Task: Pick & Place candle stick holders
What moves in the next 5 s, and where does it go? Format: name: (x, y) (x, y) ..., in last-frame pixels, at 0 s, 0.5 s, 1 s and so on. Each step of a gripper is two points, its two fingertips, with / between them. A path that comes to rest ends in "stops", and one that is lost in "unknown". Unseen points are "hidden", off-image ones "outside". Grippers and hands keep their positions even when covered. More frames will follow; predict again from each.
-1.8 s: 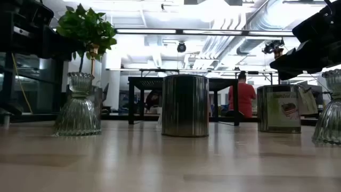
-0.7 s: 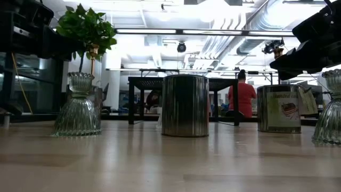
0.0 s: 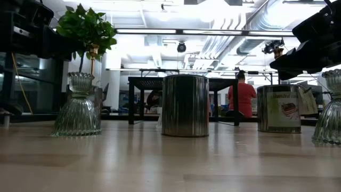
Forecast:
scented candle tin with label and tag: (279, 108) (279, 108) (279, 108) (279, 108) (279, 108) (281, 109) (285, 109) stops
robot's right gripper: (270, 67)/(270, 67) (265, 68)/(265, 68) (265, 67)/(265, 67) (291, 61)/(291, 61) (280, 77)/(280, 77) (288, 84)/(288, 84) (294, 73)/(294, 73) (311, 77)/(311, 77) (321, 71)/(321, 71) (318, 75)/(318, 75) (323, 82)/(329, 83)

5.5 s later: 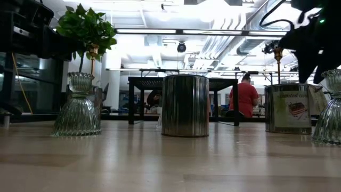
robot's right gripper: (301, 83)/(313, 83) (281, 84)/(292, 83) (273, 85)/(283, 83) (274, 86)/(284, 83) (272, 87)/(282, 84) (273, 85)/(277, 85) (275, 85)/(275, 85) (274, 85)/(274, 85) (274, 78)/(274, 78) (268, 70)/(268, 70) (259, 48)/(259, 48)

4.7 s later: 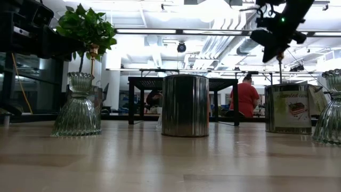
gold candlestick holder: (281, 88) (281, 88) (281, 88) (281, 88) (281, 88) (281, 88) (281, 88) (281, 88) (281, 88) (280, 88) (269, 72)
robot's right gripper: (263, 61)/(264, 61) (258, 39)/(258, 39) (237, 35)/(237, 35) (255, 31)/(256, 32) (278, 38)/(290, 42) (281, 67)/(296, 70) (272, 72)/(286, 72) (273, 72)/(281, 72) (276, 72)/(279, 72) (277, 72)/(277, 72) (270, 56)/(270, 56)

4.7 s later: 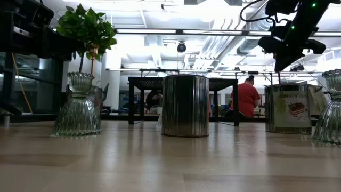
gold candlestick holder: (280, 87) (261, 61) (240, 41) (217, 44) (209, 50) (208, 51) stops
robot's right gripper: (276, 70)/(277, 70) (266, 42)/(266, 42) (238, 24)/(238, 24) (215, 28)/(215, 28) (209, 38)/(209, 38) (209, 38)/(209, 38) (207, 45)/(207, 45) (207, 46)/(207, 46) (206, 45)/(207, 46) (205, 44)/(208, 46) (207, 46)/(211, 48)

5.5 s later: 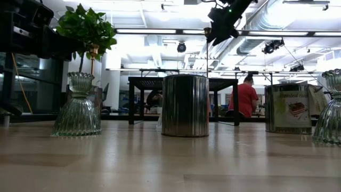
robot's right gripper: (209, 42)/(214, 45) (229, 45)/(233, 49) (254, 37)/(258, 41) (280, 53)/(285, 59) (292, 81)/(299, 84) (300, 96)/(309, 97) (301, 99)/(311, 101) (299, 100)/(307, 101) (296, 100)/(301, 101) (297, 100)/(298, 100) (296, 99)/(296, 99)

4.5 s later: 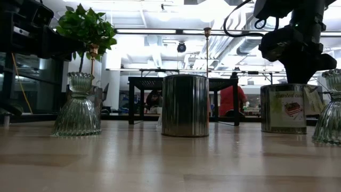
scented candle tin with label and tag: (283, 109) (288, 108) (291, 107) (294, 108) (288, 91) (262, 73) (231, 56) (216, 63) (214, 65) stops
robot's right gripper: (297, 100)/(298, 100) (296, 99)/(296, 99) (296, 93)/(296, 93) (294, 92)/(294, 92) (288, 76)/(288, 76) (269, 50)/(269, 50) (235, 47)/(235, 47) (222, 53)/(222, 53) (218, 57)/(218, 57) stops

